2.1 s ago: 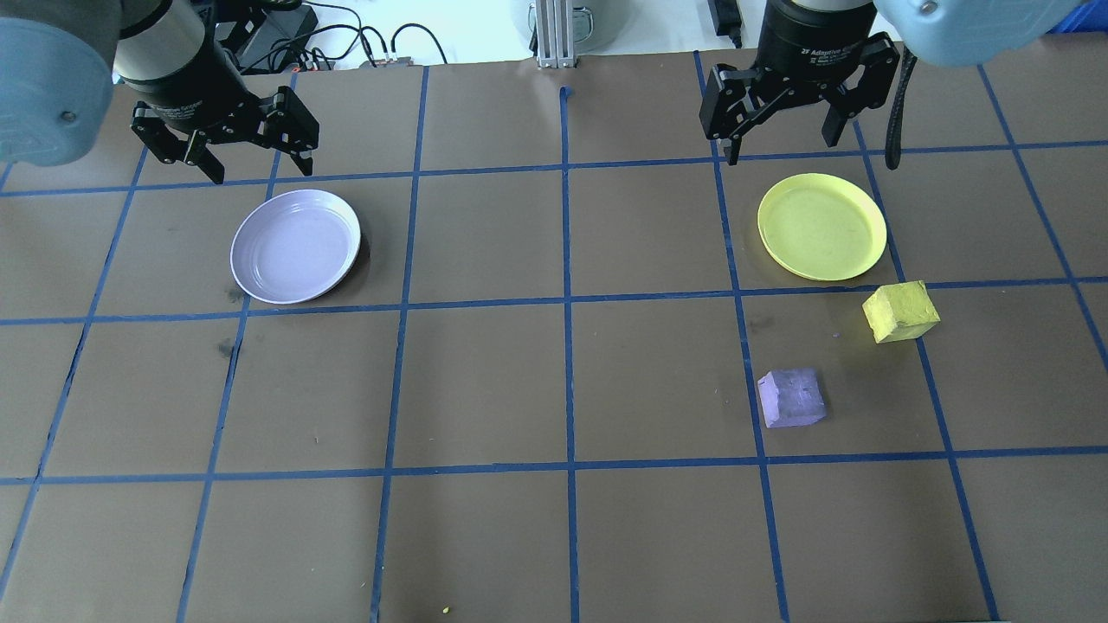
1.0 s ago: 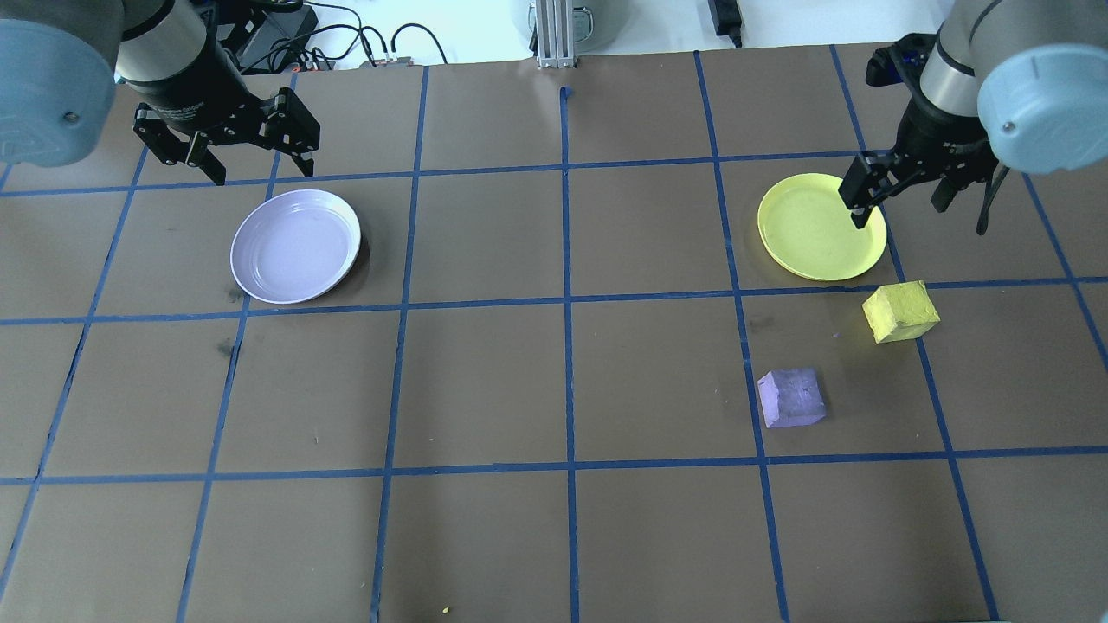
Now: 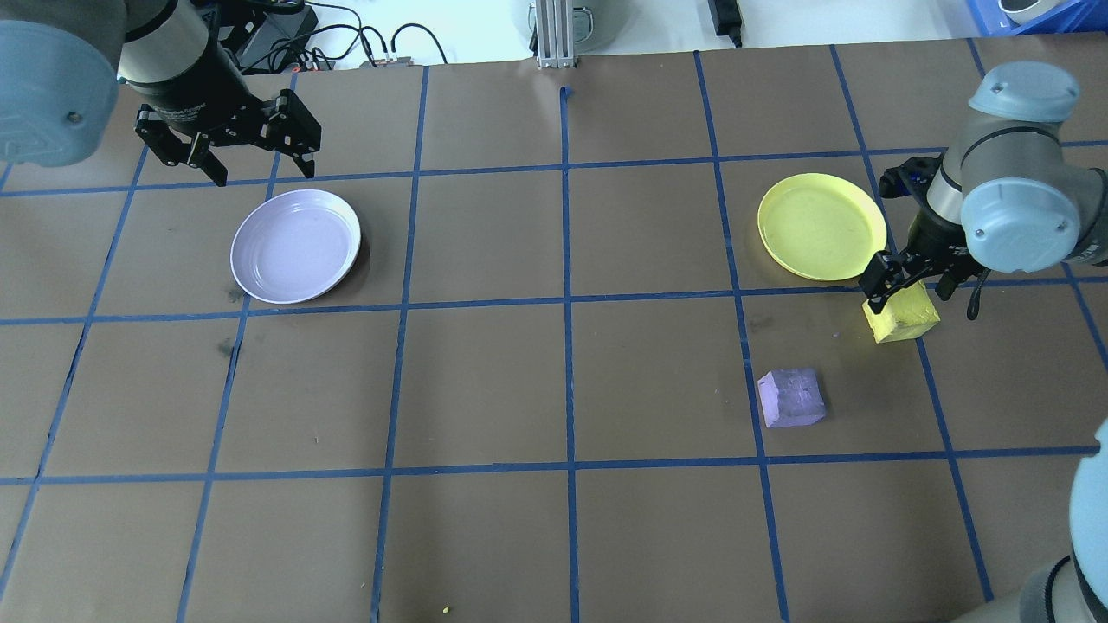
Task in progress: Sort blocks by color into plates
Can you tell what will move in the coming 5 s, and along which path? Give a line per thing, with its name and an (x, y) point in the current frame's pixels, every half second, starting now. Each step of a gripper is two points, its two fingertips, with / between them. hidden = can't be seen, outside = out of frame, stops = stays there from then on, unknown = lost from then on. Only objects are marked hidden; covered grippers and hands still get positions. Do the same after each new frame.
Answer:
yellow block: (900, 311) (906, 294) (917, 259) (855, 212) (838, 209) (838, 209) hidden (838, 209) (838, 209) hidden (838, 209)
purple block: (791, 398) (791, 398) (791, 398) (791, 398) (791, 398) (791, 398) (791, 398) (791, 398) (793, 398) (777, 341) (641, 309)
right gripper: (876, 311)/(944, 298) (883, 298)/(940, 285) (896, 263)/(949, 246) (835, 214)/(883, 199) (812, 209)/(877, 196) (784, 249)/(856, 240) (774, 354)/(850, 347) (771, 406)/(845, 399) (772, 403)/(825, 393) (757, 345)/(809, 334) (619, 308)/(668, 306)

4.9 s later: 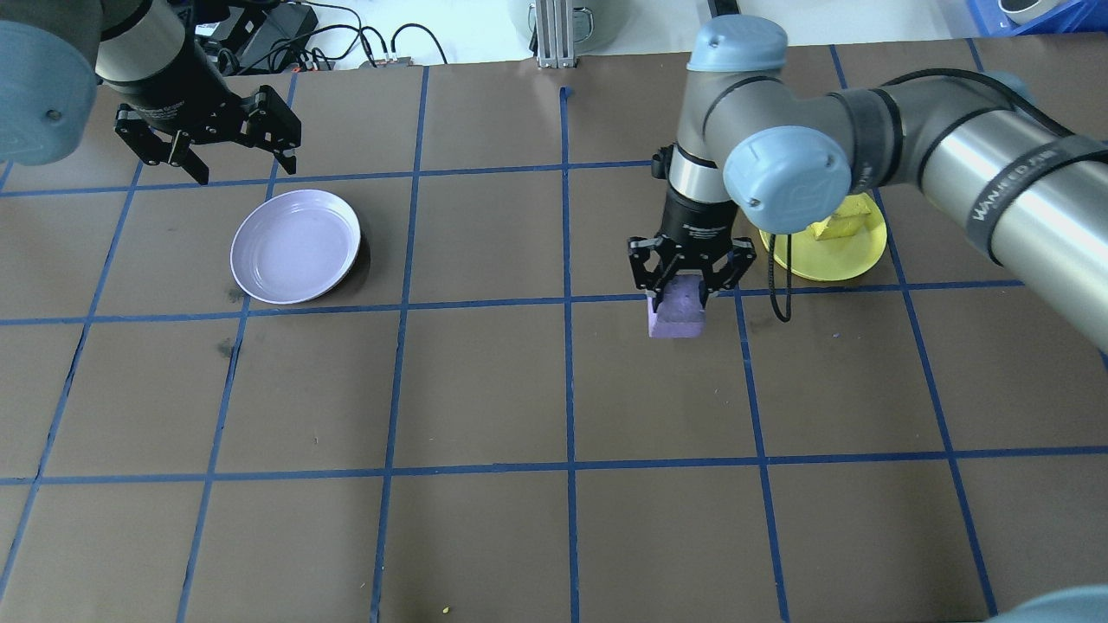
purple block: (677, 308) (545, 312) (525, 333) (526, 346) (526, 346) (526, 346) (526, 346) (526, 346) (526, 346) (519, 344) (467, 304)
left gripper: (204, 183)/(291, 173) (206, 183)/(293, 173) (206, 186)/(293, 175) (233, 201)/(318, 191) (301, 228)/(386, 221) (377, 267)/(458, 263) (446, 311)/(521, 309) (480, 344)/(551, 341) (485, 353)/(554, 349) (495, 344)/(539, 343) (443, 300)/(486, 304)
right gripper: (654, 308)/(705, 305) (522, 310)/(567, 310) (501, 329)/(546, 332) (520, 302)/(591, 299) (622, 217)/(701, 207) (702, 183)/(792, 166) (735, 179)/(834, 160) (741, 180)/(843, 161) stops

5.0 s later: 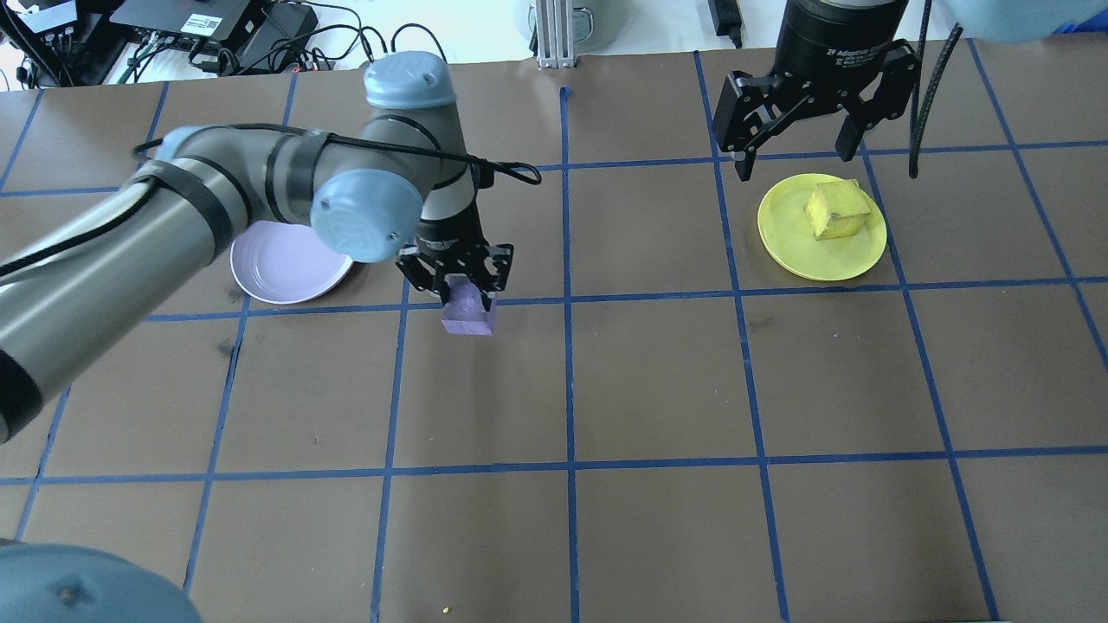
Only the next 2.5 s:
purple block: (469, 305) (370, 252) (284, 221) stops
left gripper: (445, 301)/(488, 305) (344, 243)/(386, 252) (258, 215)/(295, 224) (234, 213)/(284, 220) (219, 209)/(287, 211) (213, 189)/(299, 185)

